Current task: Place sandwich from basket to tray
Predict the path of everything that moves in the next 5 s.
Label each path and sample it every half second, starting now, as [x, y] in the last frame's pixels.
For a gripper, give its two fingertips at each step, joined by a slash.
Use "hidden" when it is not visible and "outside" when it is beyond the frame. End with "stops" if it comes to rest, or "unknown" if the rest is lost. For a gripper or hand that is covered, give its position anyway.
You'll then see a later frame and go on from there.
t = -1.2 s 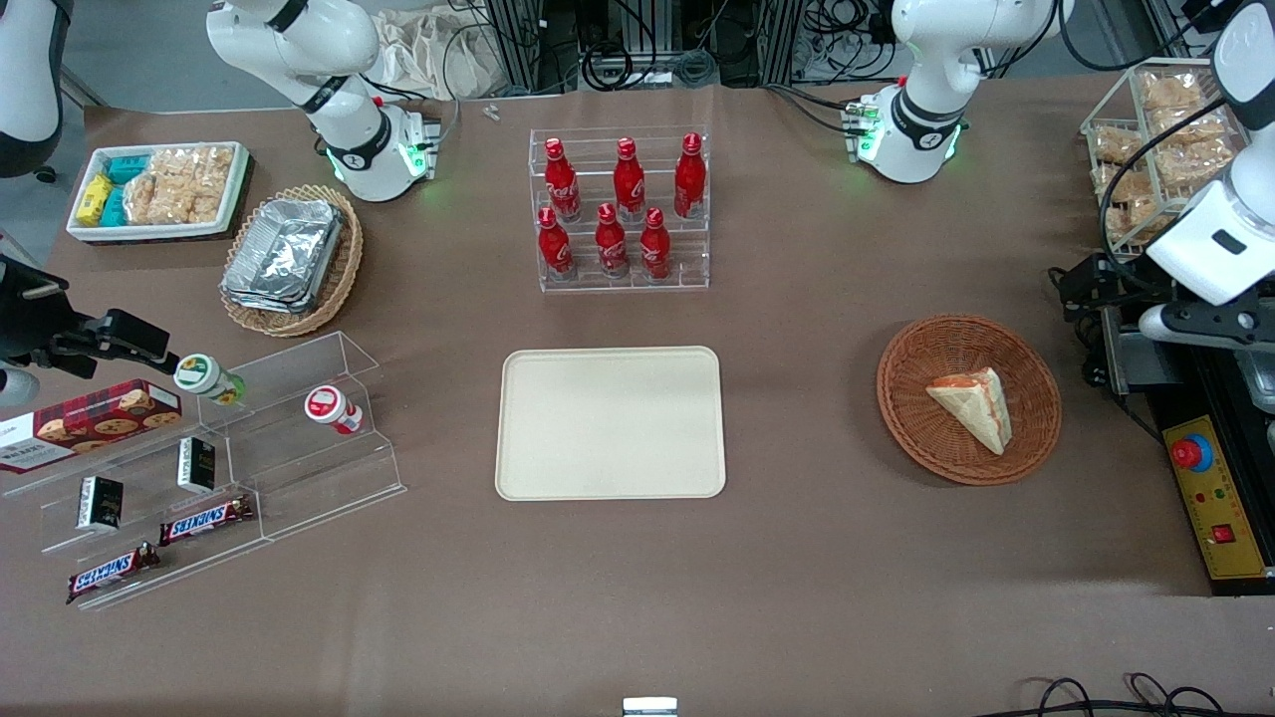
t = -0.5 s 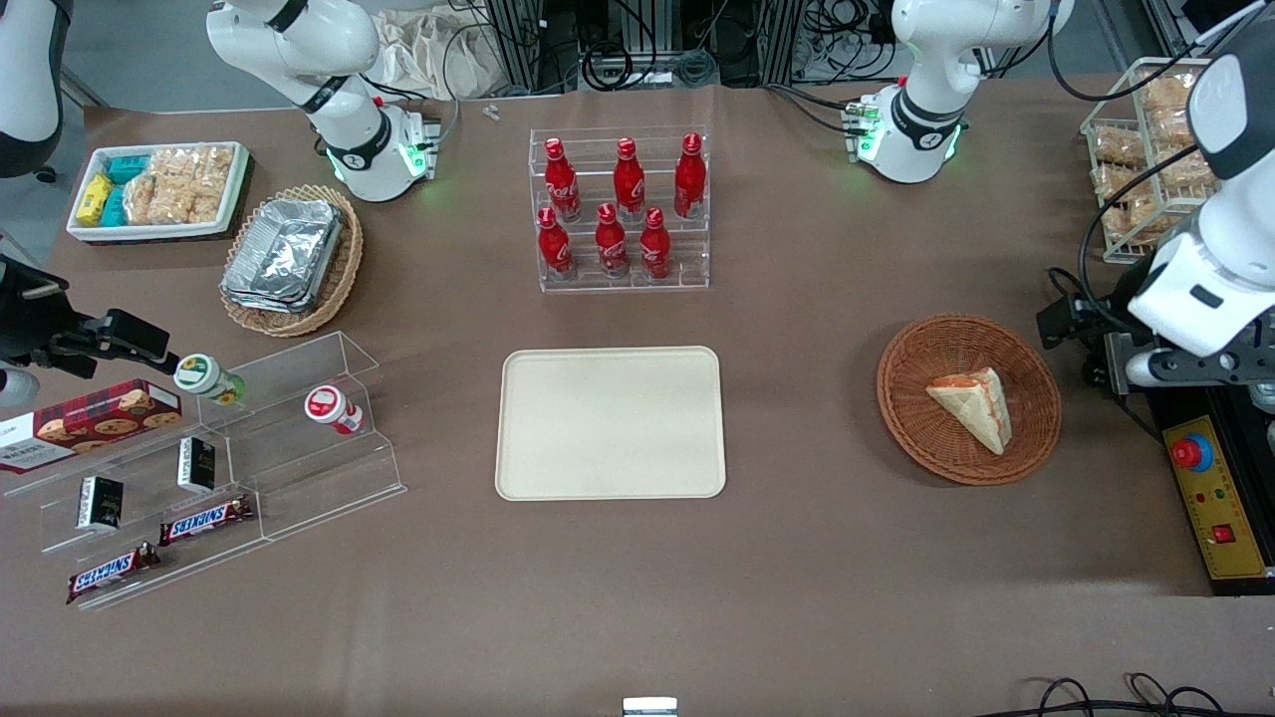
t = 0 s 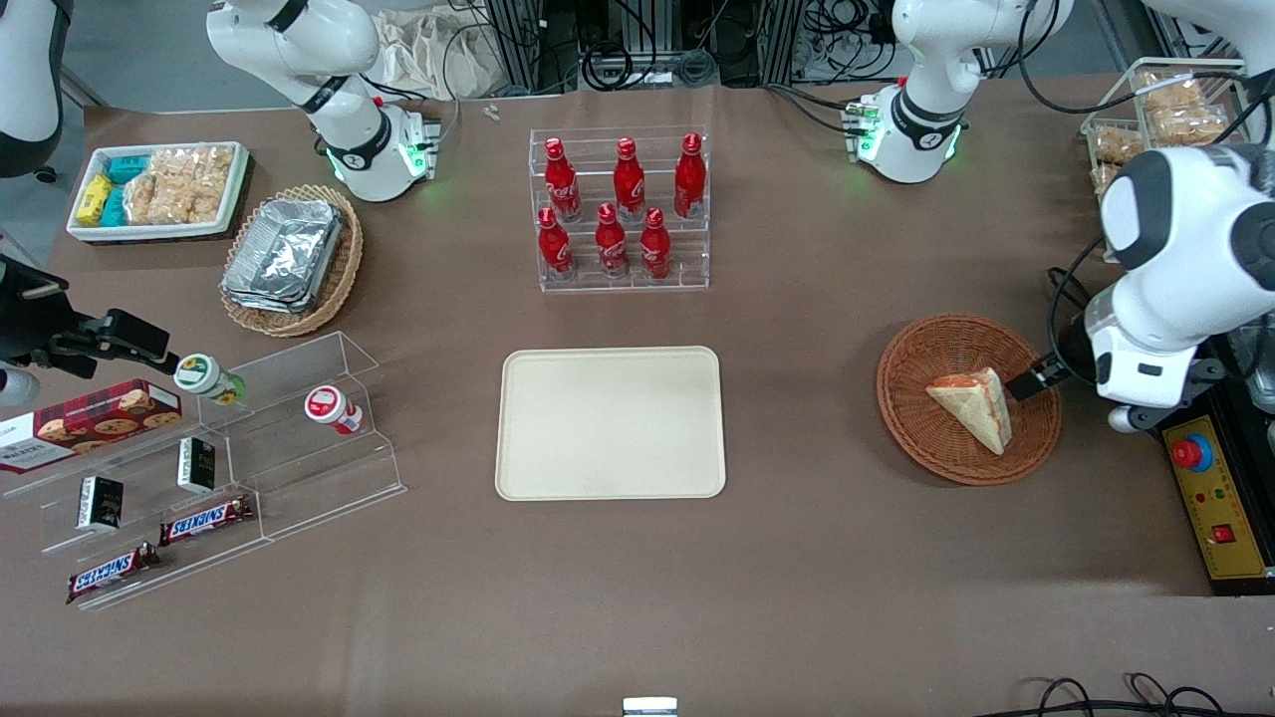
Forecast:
triangular wrapped sandwich: [974, 406] [974, 406] [974, 406] [974, 407] [978, 422] [949, 406] [911, 384] [749, 412] [698, 446] [687, 446] [687, 446]
gripper: [1014, 393]/[1063, 358] [989, 399]/[1024, 360] [971, 415]/[1000, 374] [968, 418]/[988, 380] [982, 421]/[988, 406] [1015, 403]/[1019, 394] [921, 367]/[930, 361] [734, 379]/[744, 377] [694, 423]/[703, 422] [678, 431]/[701, 428] [695, 453]/[755, 442]

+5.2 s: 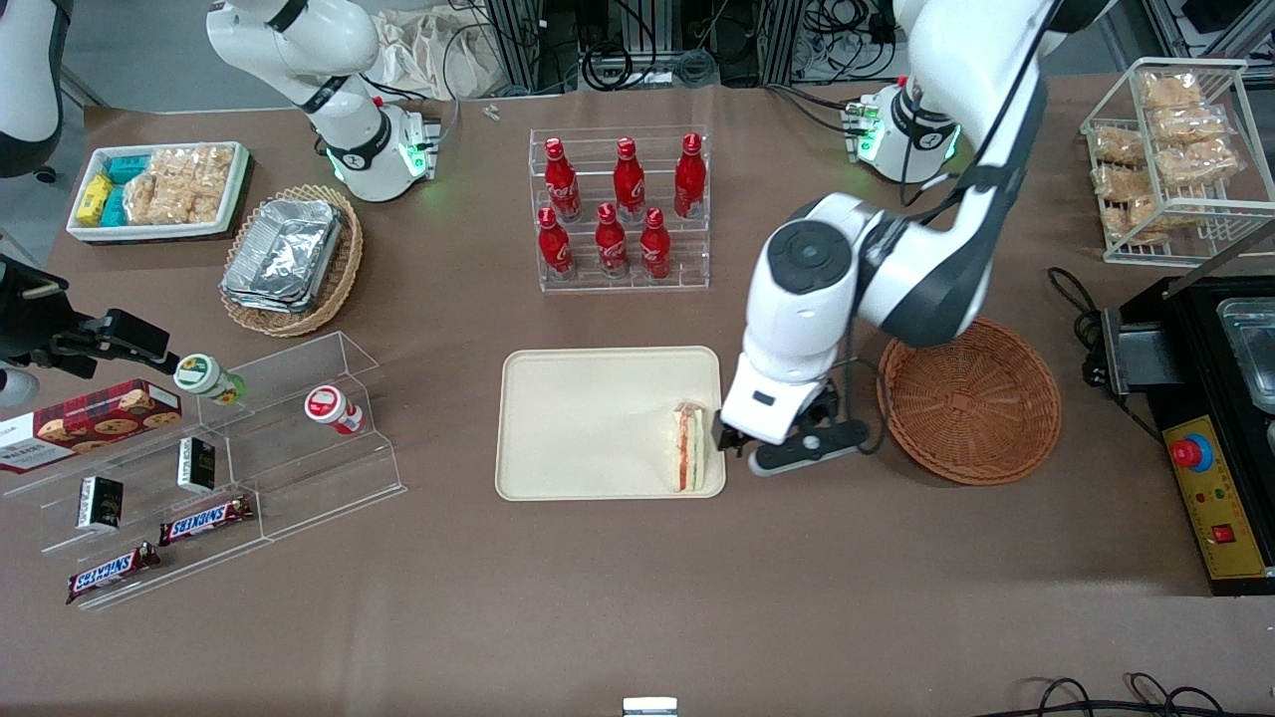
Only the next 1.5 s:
gripper: [739, 456]/[802, 437] [908, 408]/[980, 397] [1028, 368]/[1100, 364] [1027, 368]/[1099, 365]

